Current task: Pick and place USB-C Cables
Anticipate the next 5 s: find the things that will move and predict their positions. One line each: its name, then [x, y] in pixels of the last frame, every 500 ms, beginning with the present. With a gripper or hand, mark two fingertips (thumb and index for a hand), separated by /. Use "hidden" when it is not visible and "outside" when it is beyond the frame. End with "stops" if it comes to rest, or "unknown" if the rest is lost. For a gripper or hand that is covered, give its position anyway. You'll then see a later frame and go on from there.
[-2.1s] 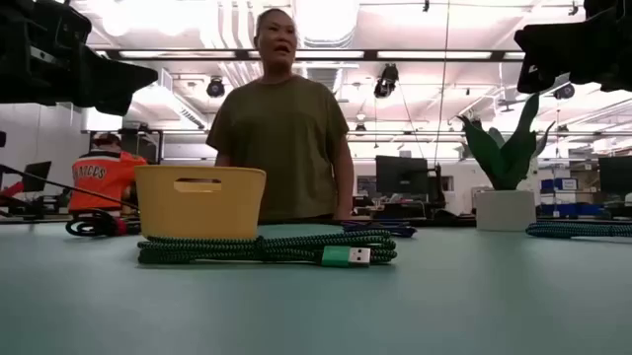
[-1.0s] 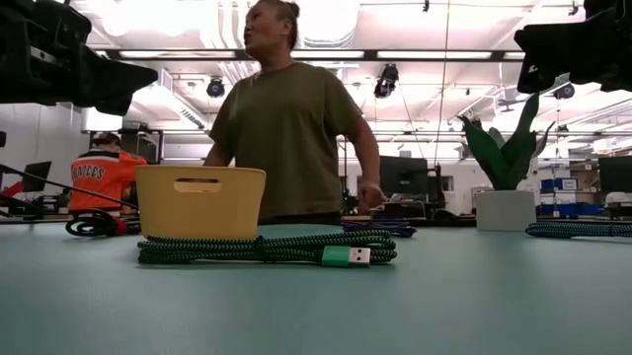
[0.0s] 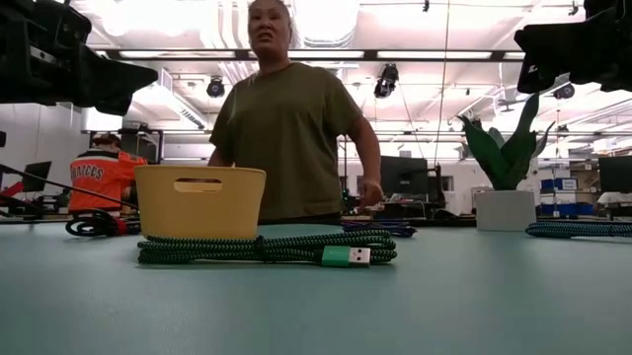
hand on the right: [360, 201]/[366, 207] [352, 215]/[359, 221] [348, 216]/[356, 222] [347, 217]/[355, 222] [346, 217]/[354, 222] [340, 217]/[347, 222] [334, 217]/[340, 222] [326, 216]/[332, 221] stops
robot's left gripper: [155, 86]/[155, 86] [155, 86]/[155, 86] [155, 86]/[155, 86] [154, 49]/[154, 49] [146, 15]/[146, 15] [158, 28]/[158, 28] [186, 62]/[186, 62] [210, 72]/[210, 72] [220, 94]/[220, 94] [133, 136]/[133, 136] [113, 150]/[113, 150]
robot's right gripper: [495, 62]/[491, 64] [495, 62]/[491, 64] [495, 62]/[491, 64] [496, 61]/[491, 62] [491, 22]/[488, 25] outside/[487, 2] outside outside outside outside outside

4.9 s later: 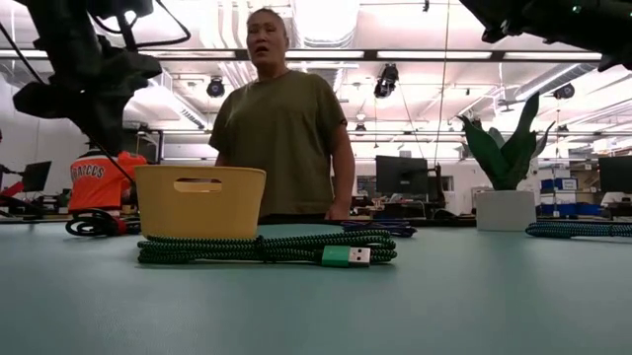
black coiled cable with red strap: [106, 223] [106, 223] [106, 223] [106, 223] [106, 223] [106, 223] [106, 223] [106, 223] [109, 222] [115, 216] [136, 193]
hand on the left: outside outside outside [259, 117]/[270, 121] [254, 105]/[269, 109] [249, 93]/[268, 98] [247, 88]/[264, 87] [247, 92]/[264, 97] outside outside [229, 107]/[212, 102]
hand on the right: [326, 216]/[332, 221] [327, 203]/[334, 218] [328, 190]/[336, 215] [328, 182]/[335, 213] [323, 197]/[324, 216] [318, 211]/[312, 219] [319, 214]/[313, 220] [320, 215]/[312, 220] [319, 215]/[310, 220] [309, 178]/[306, 177] [294, 112]/[301, 102]
robot's left gripper: [116, 149]/[116, 149] [110, 152]/[110, 152] [84, 173]/[97, 170] [77, 184]/[95, 182] [76, 194]/[94, 195] [75, 200]/[92, 202] [85, 193]/[104, 192] [81, 214]/[99, 215] [77, 222]/[91, 225] [84, 220]/[87, 221] [97, 192]/[99, 192]

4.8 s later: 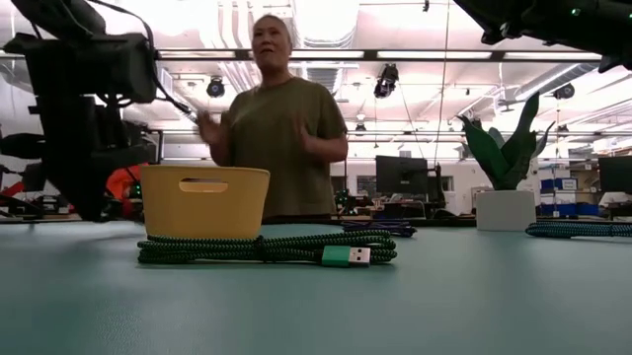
black coiled cable with red strap: [120, 209] [160, 168] [200, 126] [225, 109] [228, 126] [227, 141] [227, 147] [225, 151] [222, 151] [217, 151] [211, 153]
hand on the left: [223, 115]/[205, 111] [237, 95]/[223, 87] [251, 74]/[240, 63] [257, 61]/[249, 47] [253, 60]/[245, 44] [248, 59]/[241, 43] [240, 79]/[229, 66] [235, 91]/[222, 79] outside outside outside
hand on the right: [295, 121]/[301, 112] [291, 97]/[300, 85] [288, 74]/[298, 58] [285, 58]/[296, 40] [284, 56]/[293, 38] [281, 56]/[291, 38] [286, 79]/[293, 61] [289, 127]/[294, 123] [296, 193]/[300, 205] [310, 214]/[306, 220] [309, 215]/[306, 221]
robot's left gripper: [92, 208]/[94, 208] [117, 157]/[119, 157] [169, 110]/[171, 110] [205, 114]/[207, 114] [183, 132]/[184, 132] [194, 140]/[195, 139] [192, 147]/[193, 147] [191, 148]/[192, 148] [190, 148]/[191, 148] [189, 145]/[191, 144] [191, 143]/[193, 142]

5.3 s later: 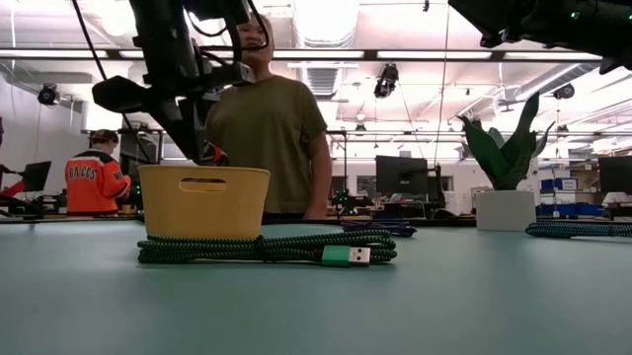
black coiled cable with red strap: [208, 157] [211, 164] [209, 176] [226, 168] [211, 180] [209, 184] [205, 190] stops
hand on the right: [306, 215]/[303, 221] [300, 215]/[297, 221] [297, 216]/[296, 221] [304, 215]/[302, 221] outside outside [355, 217]/[362, 222] [355, 217]/[362, 222] [323, 216]/[328, 220] outside outside
robot's left gripper: [191, 153]/[194, 152] [197, 157]/[201, 156] [197, 168]/[201, 168] [203, 163]/[205, 162] [194, 170]/[197, 170] [193, 175]/[196, 174] [191, 182]/[194, 182] [199, 181]/[202, 181] stops

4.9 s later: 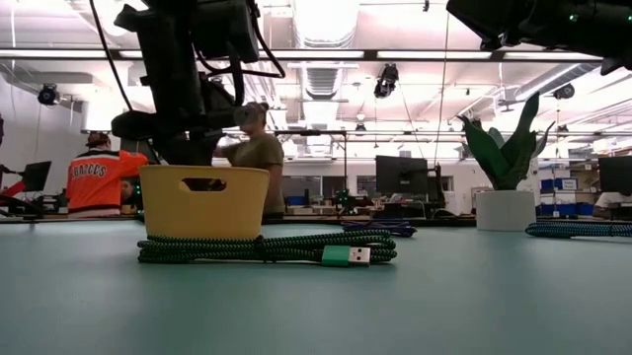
robot's left gripper: [197, 184]/[199, 184] [200, 189]/[203, 189] [199, 197]/[202, 197] [199, 197]/[202, 197] [201, 197]/[203, 197] stops

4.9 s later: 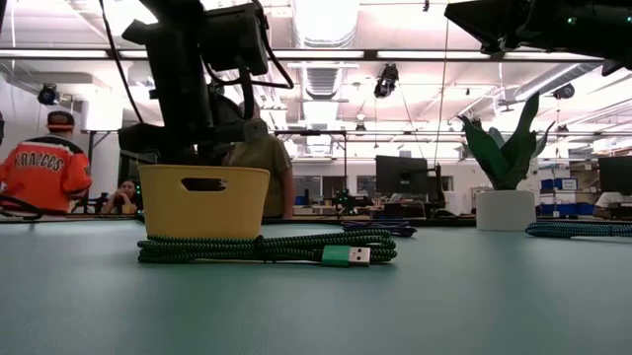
hand on the left: outside outside outside outside outside [232, 153]/[229, 147] [242, 148]/[240, 141] [243, 144]/[241, 137] [240, 144]/[238, 138] outside outside
hand on the right: [283, 217]/[287, 221] [276, 204]/[276, 208] [269, 191]/[265, 196] [266, 193]/[262, 198] [269, 215]/[267, 221] [284, 216]/[285, 220] [296, 216]/[299, 221] [297, 216]/[301, 221] [298, 216]/[302, 221] [294, 216]/[298, 221] [277, 217]/[280, 221]

